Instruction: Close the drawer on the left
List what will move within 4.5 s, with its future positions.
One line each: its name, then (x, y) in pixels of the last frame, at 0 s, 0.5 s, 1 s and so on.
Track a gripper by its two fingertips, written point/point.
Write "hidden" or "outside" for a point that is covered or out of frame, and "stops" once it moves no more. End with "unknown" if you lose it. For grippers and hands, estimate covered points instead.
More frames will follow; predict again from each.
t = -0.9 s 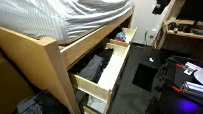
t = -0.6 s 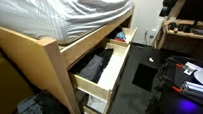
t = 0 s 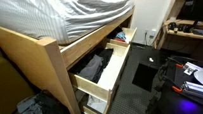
gripper: (193, 7)/(187, 12) (188, 17)/(177, 23) (202, 25)/(189, 33) outside/(186, 31) (191, 48)/(173, 56) (169, 45)/(153, 51) (167, 44)/(151, 49) (166, 50)/(151, 57) (172, 52)/(156, 59) (163, 63)/(148, 67)

